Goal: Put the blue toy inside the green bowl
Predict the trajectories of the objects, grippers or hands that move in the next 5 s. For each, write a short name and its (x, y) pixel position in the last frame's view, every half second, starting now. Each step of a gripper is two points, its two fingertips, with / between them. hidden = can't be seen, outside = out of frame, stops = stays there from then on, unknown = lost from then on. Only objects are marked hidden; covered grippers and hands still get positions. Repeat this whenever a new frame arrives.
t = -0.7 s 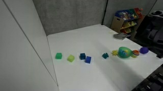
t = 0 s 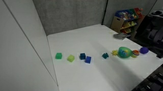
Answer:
teal blue toy: (105, 56) (105, 56) (105, 56) (105, 56) (105, 56) (105, 56) (105, 56) (105, 53) (107, 50) (114, 45) (121, 44)
gripper: outside/(161, 46) (146, 44)/(142, 48) (133, 46)/(128, 49) (123, 47)/(117, 50) (115, 50)/(109, 52) (112, 52)/(105, 54) (110, 55)/(103, 57) (106, 55)/(104, 56) (107, 51)/(106, 51) (114, 46)/(113, 46) (125, 44)/(124, 45)

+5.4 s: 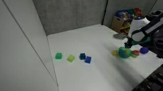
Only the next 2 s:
teal blue toy: (127, 46) (126, 48) (124, 48) stops
gripper: (130, 48)/(129, 48) (130, 50)/(128, 50) (130, 45)/(123, 47) (131, 40)/(123, 43) (137, 36)/(129, 38)

